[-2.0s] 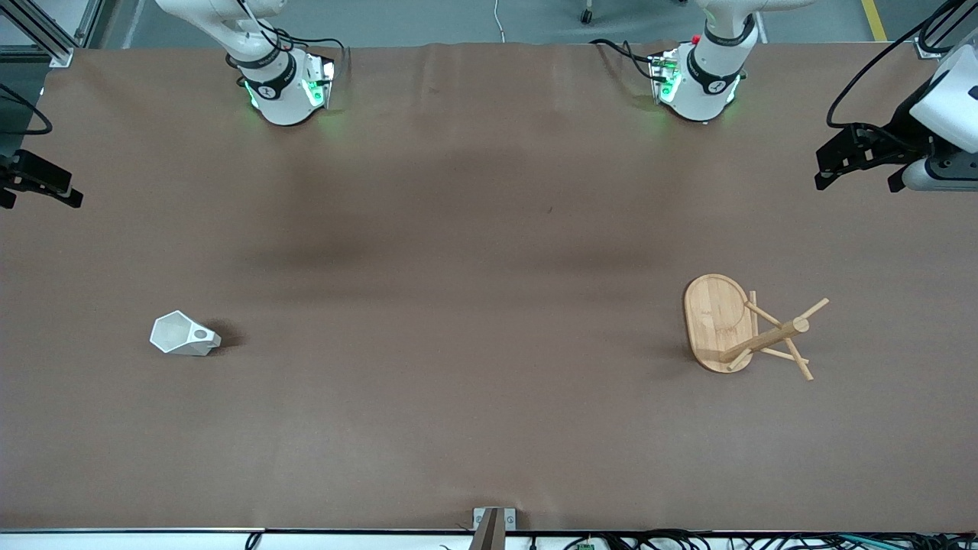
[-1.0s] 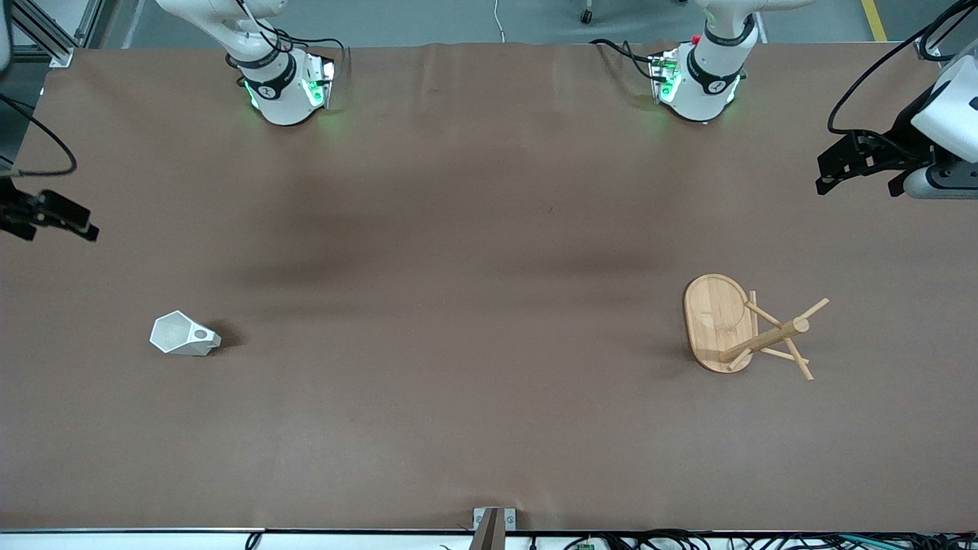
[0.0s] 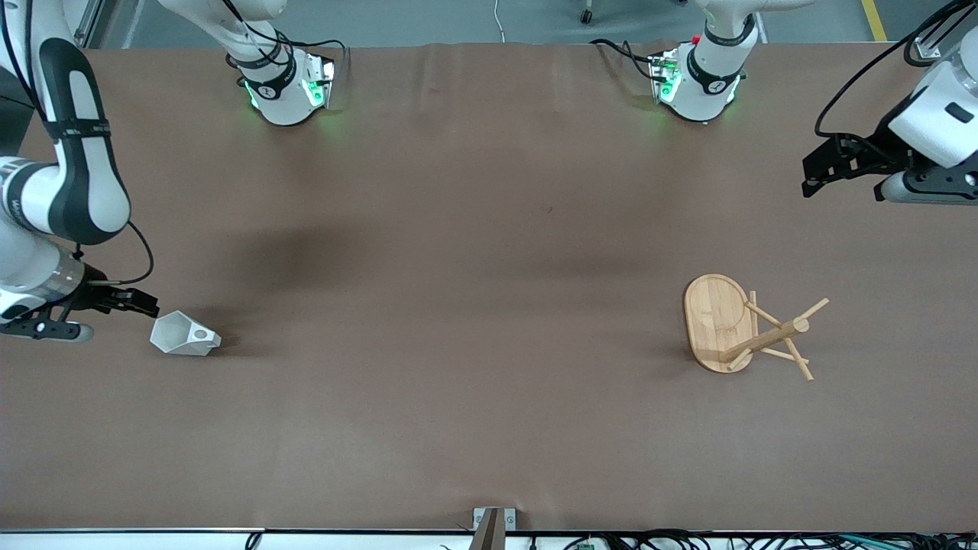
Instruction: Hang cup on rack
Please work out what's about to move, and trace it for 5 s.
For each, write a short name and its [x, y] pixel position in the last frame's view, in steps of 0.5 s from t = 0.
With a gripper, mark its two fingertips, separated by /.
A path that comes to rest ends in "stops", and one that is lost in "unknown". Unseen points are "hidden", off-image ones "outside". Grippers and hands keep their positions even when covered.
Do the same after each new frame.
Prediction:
white faceted cup: [183, 335] [183, 335] [183, 335] [183, 335] [193, 321] [264, 299] [327, 282] [359, 276] [404, 252] [428, 225] [445, 212]
robot's left gripper: [807, 192]/[873, 195] [801, 186]/[868, 189] [801, 184]/[867, 188] [801, 179]/[868, 183] [803, 178]/[870, 182] [804, 179]/[871, 183] [791, 184]/[858, 192] [677, 184]/[739, 212] [586, 192]/[633, 232] [553, 171]/[582, 220] [547, 164]/[563, 214]
robot's right gripper: [108, 307]/[151, 311] [130, 320]/[169, 323] [140, 333]/[164, 335] [154, 336]/[157, 336] [158, 323]/[161, 323] [238, 302]/[240, 302] [304, 289]/[305, 288] [336, 285]/[337, 284] [383, 261]/[383, 261] [408, 239]/[409, 238] [432, 221]/[432, 220]

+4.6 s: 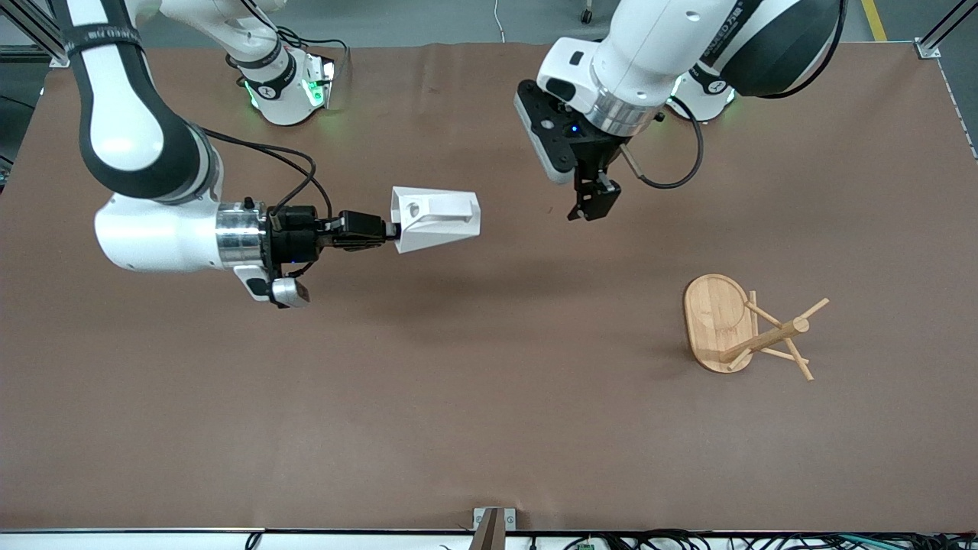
white faceted cup: [434, 218] [449, 209] [464, 200] [474, 194] [474, 193] [473, 194] [476, 198] [484, 205] [556, 247] [627, 288] [693, 302]
robot's left gripper: [549, 166]/[573, 216] [540, 163]/[556, 214] [513, 154]/[531, 206] [504, 150]/[521, 202] [499, 155]/[516, 206] [492, 164]/[507, 214] [491, 171]/[503, 212] [501, 177]/[516, 217] [562, 217]/[595, 249] [615, 253]/[659, 271] [675, 273]/[721, 283]
robot's right gripper: [413, 231]/[413, 231] [440, 216]/[440, 215] [454, 209]/[454, 208] [456, 208]/[456, 207] [456, 207]/[457, 206] [456, 207]/[457, 206] [456, 210]/[456, 209] [450, 212]/[453, 204] [345, 248]/[361, 232] [176, 247]/[216, 235] [18, 229]/[80, 224]

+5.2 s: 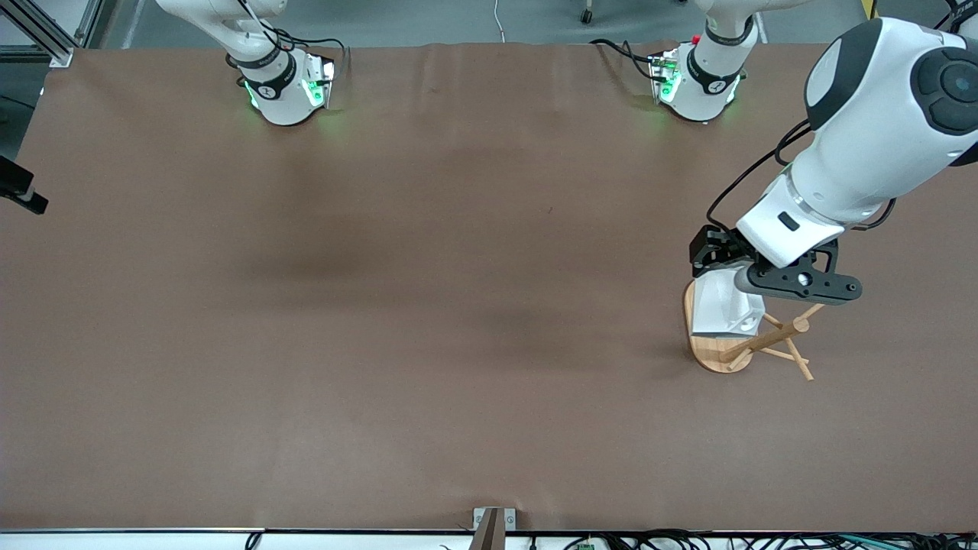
white faceted cup: [726, 304] [720, 286] [712, 292] [703, 299] [711, 310] [717, 311] [723, 312] [728, 313] [732, 314] [738, 317] [741, 319]
robot's left gripper: [697, 272]/[742, 279] [689, 258]/[731, 262] [685, 266]/[724, 269] [682, 272]/[720, 280] [689, 284]/[728, 292] [692, 288]/[730, 295] [700, 286]/[737, 294] [708, 287]/[745, 295] [712, 286]/[750, 295] [718, 290]/[756, 298] [721, 293]/[759, 301]
robot's right gripper: outside/[42, 207] outside/[42, 192] outside/[50, 192] outside/[56, 187] outside/[64, 187] stops

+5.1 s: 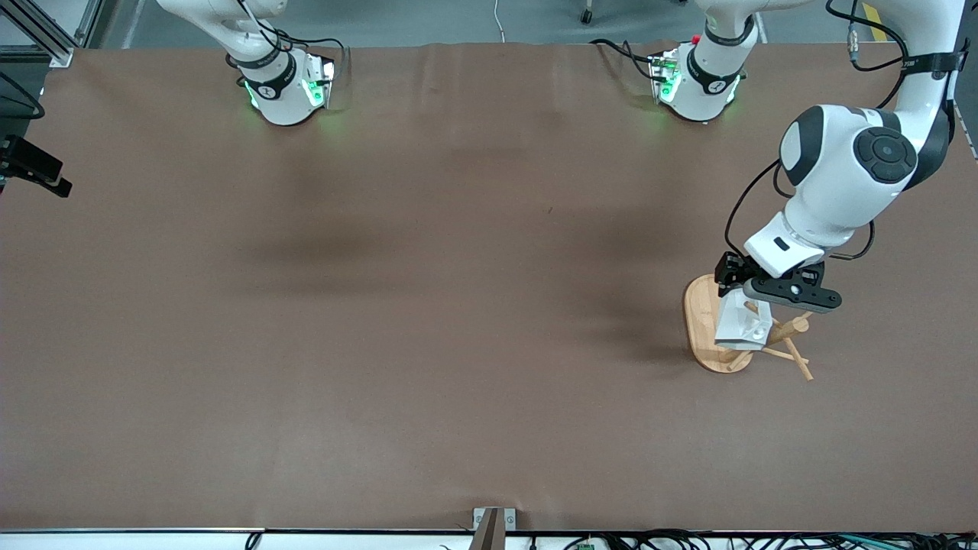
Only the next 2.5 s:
robot's left gripper: [723, 293]/[761, 302] [723, 294]/[773, 305] [751, 288]/[805, 298] [787, 265]/[848, 274] [825, 215]/[892, 223] [823, 183]/[890, 188]

